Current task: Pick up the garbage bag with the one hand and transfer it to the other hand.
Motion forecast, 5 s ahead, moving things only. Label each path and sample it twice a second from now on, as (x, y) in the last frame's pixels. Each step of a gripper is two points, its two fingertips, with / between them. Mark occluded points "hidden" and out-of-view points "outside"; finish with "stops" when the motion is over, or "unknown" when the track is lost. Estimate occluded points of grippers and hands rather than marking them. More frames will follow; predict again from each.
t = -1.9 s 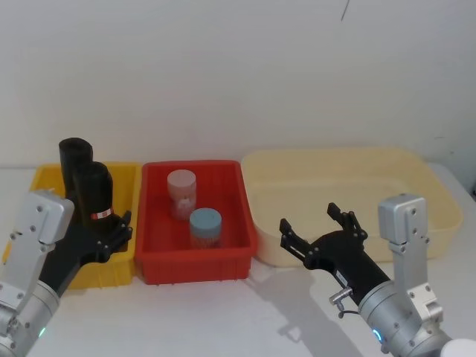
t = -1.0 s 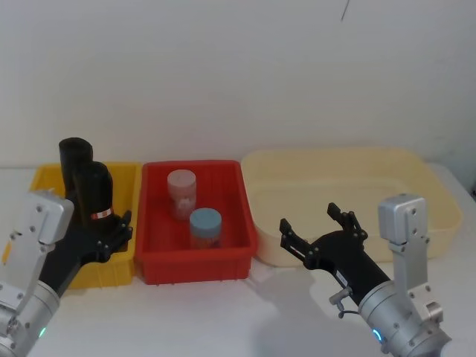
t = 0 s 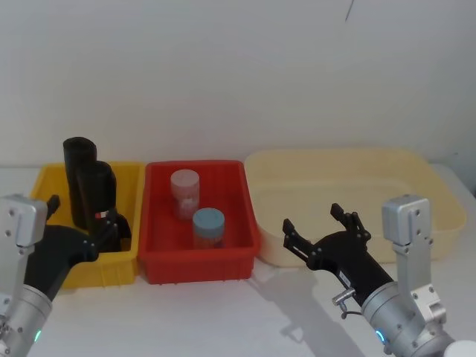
black garbage bag roll: (101, 208) (101, 208) (101, 206) (102, 205) (102, 203) (120, 180) (156, 151) (220, 148) (247, 155) (265, 164) (274, 169)
robot's left gripper: (59, 196)/(113, 209) (63, 191)/(115, 203) (71, 186)/(119, 198) (81, 182)/(121, 191) (92, 178)/(117, 185) (108, 151)/(129, 159) (154, 115)/(174, 127) (225, 114)/(243, 128) (264, 129)/(280, 143) (276, 136)/(292, 149) (280, 138)/(295, 151)
robot's right gripper: (283, 219)/(329, 203) (283, 219)/(329, 203) (283, 219)/(329, 203) (283, 219)/(329, 203) (283, 219)/(329, 203) (283, 219)/(329, 203) (283, 219)/(329, 203) (283, 219)/(329, 203) (283, 219)/(329, 203) (280, 218)/(327, 202) (263, 221)/(310, 204)

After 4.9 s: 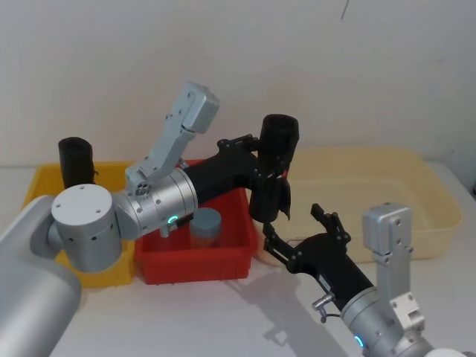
black garbage bag roll: (274, 169) (276, 170) (278, 170) (279, 170) (279, 170) (280, 169) (293, 167) (323, 163) (353, 158) (364, 173) (364, 184)
robot's left gripper: (279, 138)/(295, 151) (280, 138)/(296, 152) (281, 139)/(297, 152) (281, 139)/(297, 152) (281, 139)/(297, 152) (277, 135)/(302, 156) (271, 131)/(306, 161) (271, 131)/(306, 161) (271, 131)/(306, 161) (271, 131)/(306, 161) (248, 122)/(286, 151)
robot's right gripper: (266, 221)/(313, 204) (258, 214)/(305, 198) (254, 199)/(300, 186) (242, 192)/(288, 179) (242, 186)/(274, 178) (248, 182)/(271, 176) (257, 178)/(281, 173) (289, 169)/(311, 166) (337, 156)/(359, 154) (353, 148)/(391, 145) (331, 137)/(377, 131)

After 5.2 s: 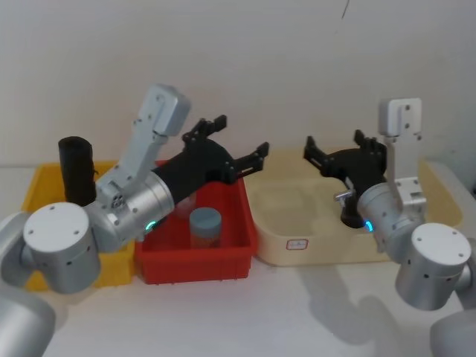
small jar with blue lid: (205, 229) (205, 229) (205, 229) (205, 229) (205, 229) (205, 229) (205, 229) (205, 229) (205, 229) (207, 226) (215, 215)
robot's left gripper: (232, 118)/(272, 146) (179, 107)/(227, 134) (123, 107)/(178, 129) (103, 111)/(159, 132) (96, 112)/(153, 132) stops
robot's right gripper: (311, 136)/(357, 129) (271, 148)/(317, 138) (236, 185)/(280, 169) (205, 218)/(249, 196) (187, 225)/(231, 200) (181, 226)/(224, 202) (182, 225)/(223, 203) (183, 221)/(225, 201) (184, 223)/(224, 202) (189, 221)/(218, 206) (193, 209)/(220, 196)

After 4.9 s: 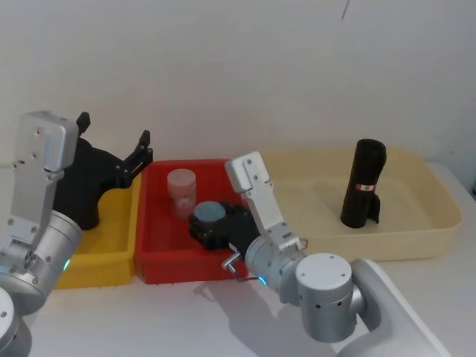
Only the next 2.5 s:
small jar with blue lid: (208, 222) (241, 187) (274, 151) (295, 165) (313, 191) (330, 218)
robot's right gripper: (192, 214)/(219, 201) (208, 165)/(237, 155) (262, 124)/(292, 118) (282, 149)/(311, 141) (290, 166)/(328, 155) (295, 162)/(339, 152)

